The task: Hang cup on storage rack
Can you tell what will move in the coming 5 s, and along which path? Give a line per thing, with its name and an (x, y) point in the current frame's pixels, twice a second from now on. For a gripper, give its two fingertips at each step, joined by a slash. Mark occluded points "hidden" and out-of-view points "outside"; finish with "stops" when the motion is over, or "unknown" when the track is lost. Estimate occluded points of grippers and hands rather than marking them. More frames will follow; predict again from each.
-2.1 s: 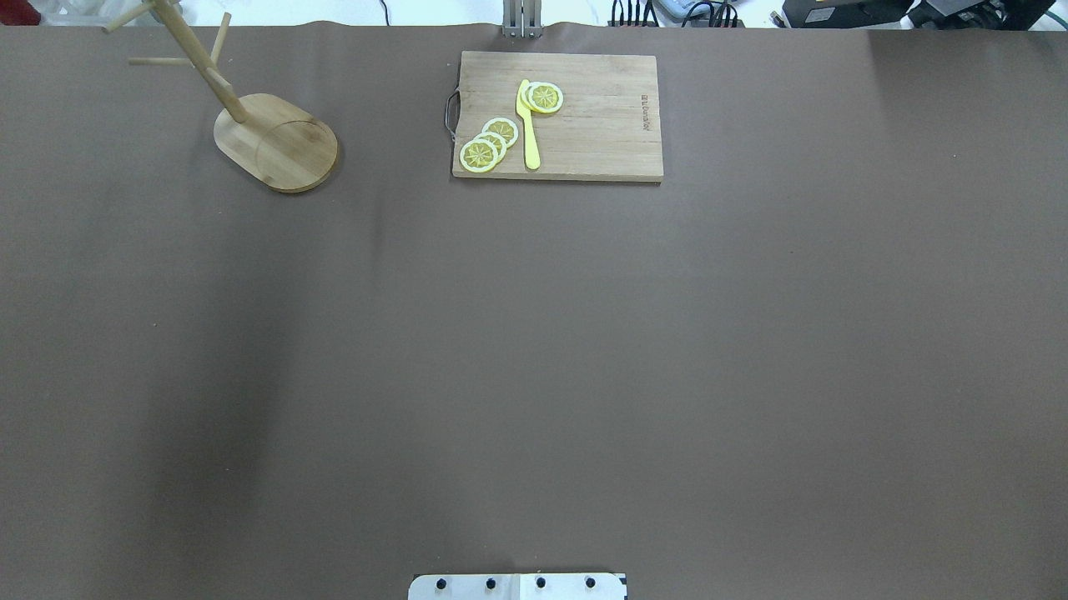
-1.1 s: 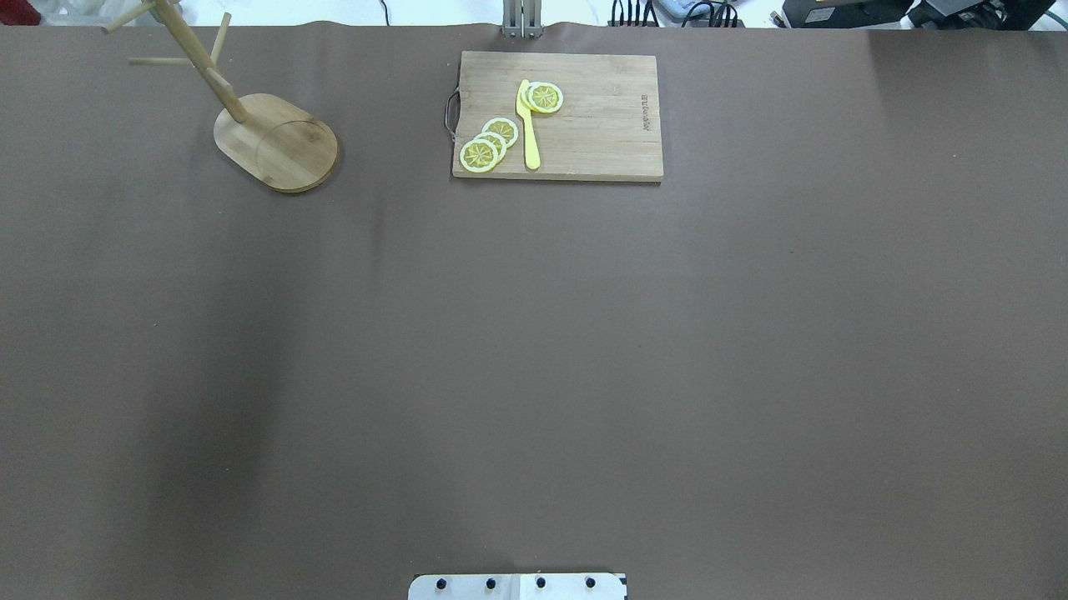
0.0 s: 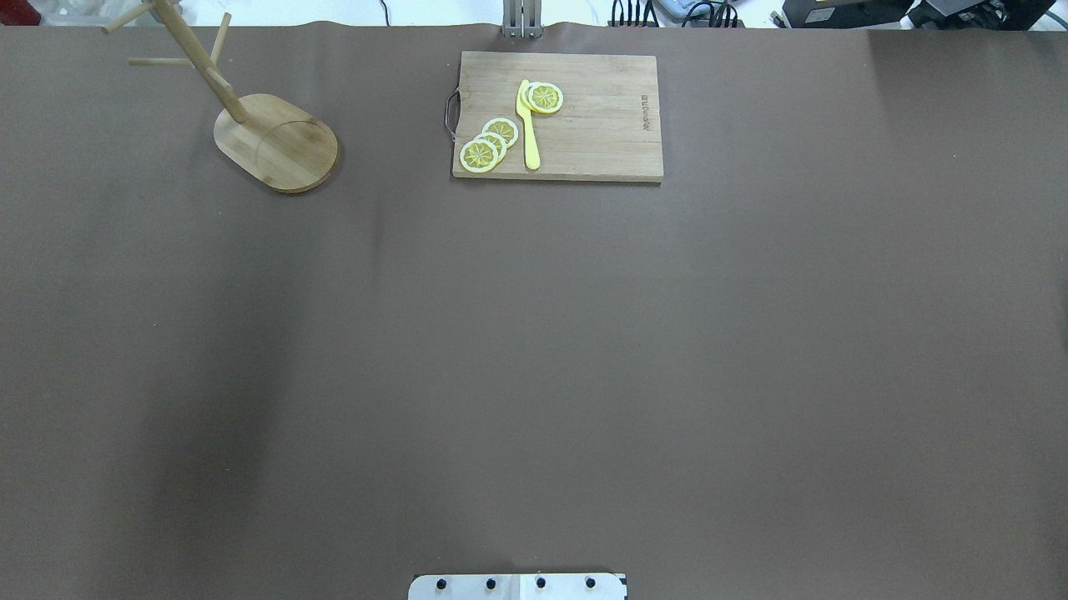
blue mug with yellow interior: hidden hidden (970, 212) (813, 230) (667, 246) (574, 250) (496, 236) (449, 255) (440, 266) stops
robot's right gripper: outside outside (1000, 235)/(1001, 236) (840, 212)/(842, 214) (700, 256)/(703, 257) (600, 248)/(602, 249) (521, 228)/(523, 229) (475, 254)/(477, 255) (467, 267)/(468, 268) (463, 269)/(464, 270) (457, 265)/(471, 274)

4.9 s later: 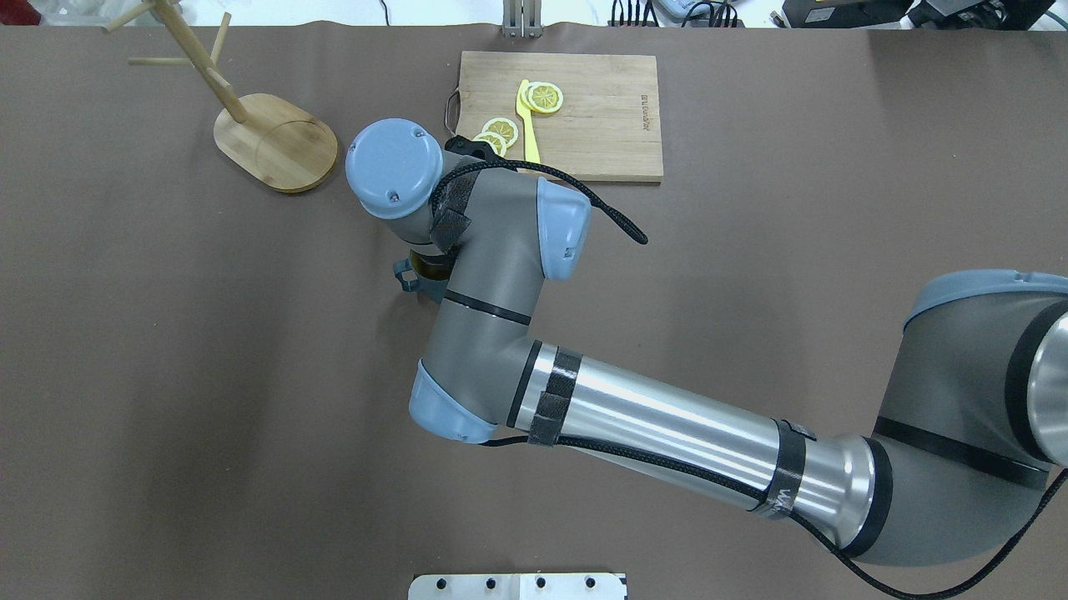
robot's left gripper: outside outside outside outside (48, 189)/(105, 212) (165, 223)/(220, 250) (247, 267)/(304, 295) (323, 280)/(382, 304) (342, 268)/(400, 290) (341, 263)/(394, 283) (349, 264)/(400, 283)
robot's right gripper: (459, 267)/(469, 273) (444, 247)/(489, 276) (523, 194)/(581, 222) (645, 168)/(708, 185) (749, 163)/(814, 167) (868, 174)/(935, 171) (994, 218)/(1061, 208) (1023, 230)/outside stops

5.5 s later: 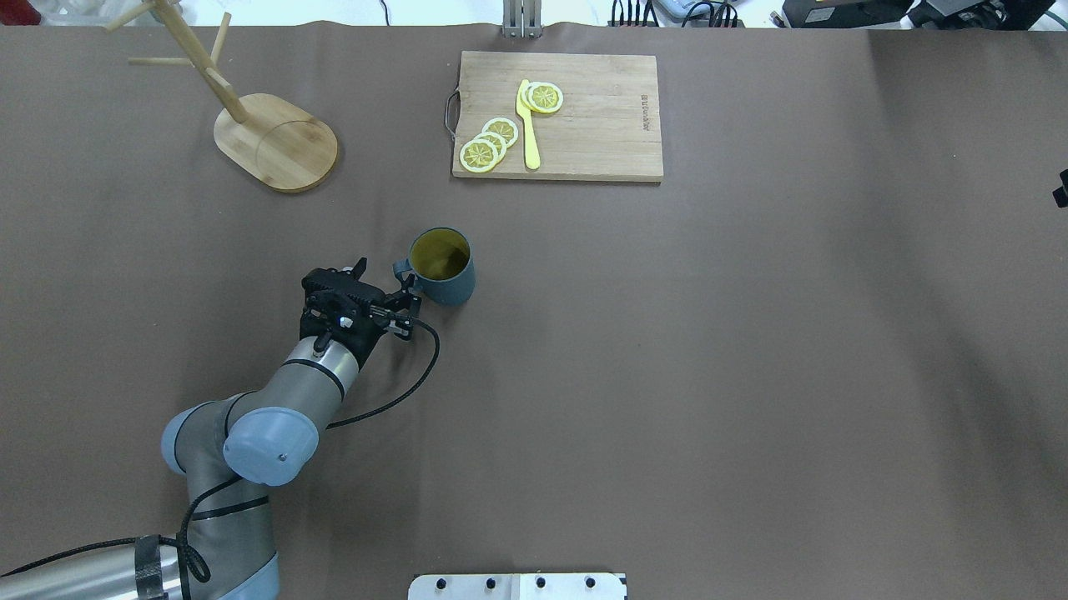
blue mug with yellow interior: (439, 267) (436, 272) (434, 276) (435, 276) (448, 261) (460, 246) (453, 212) (437, 153) (397, 90) (331, 37) (285, 9)
robot's left gripper: (362, 262)/(406, 278) (371, 261)/(401, 272) (379, 267)/(404, 277) (393, 270)/(397, 271) (405, 264)/(408, 266) (423, 252)/(426, 253) (447, 240)/(449, 239) (447, 211)/(449, 209) (413, 156)/(413, 153) (364, 94)/(363, 90) (323, 52)/(322, 48)

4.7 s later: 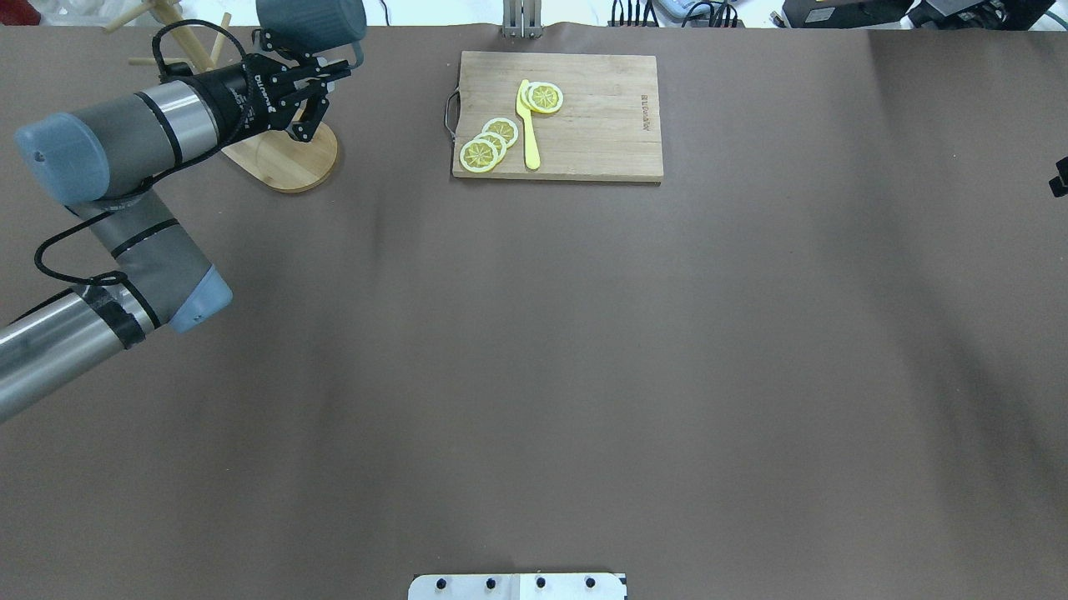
blue mug with yellow interior: (312, 22) (278, 6) (263, 3) (257, 0) (246, 1) (236, 2) (228, 4) (222, 8) (215, 11) stops
robot's left gripper: (350, 76)/(349, 73) (317, 46)/(315, 42) (303, 34)/(301, 30) (300, 15)/(299, 11) (283, 12)/(281, 9) (277, 20)/(275, 17) (264, 35)/(262, 32) (257, 44)/(255, 41) (256, 48)/(254, 44) (265, 70)/(240, 28) (263, 87)/(224, 23)

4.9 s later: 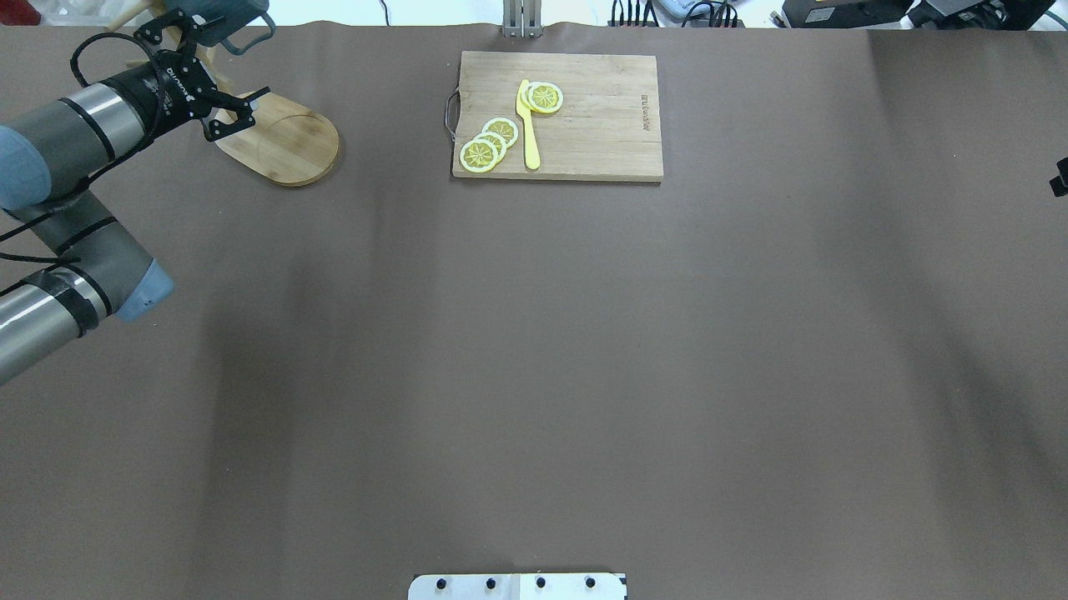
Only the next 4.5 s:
robot's left gripper: (264, 86)/(225, 21) (254, 92)/(213, 25) (246, 133)/(215, 61) (213, 195)/(205, 139) (121, 174)/(132, 134) (42, 158)/(68, 141) outside outside outside outside
robot's right gripper: (1020, 214)/outside (1020, 214)/outside (1020, 215)/outside (1027, 222)/outside outside outside outside stops

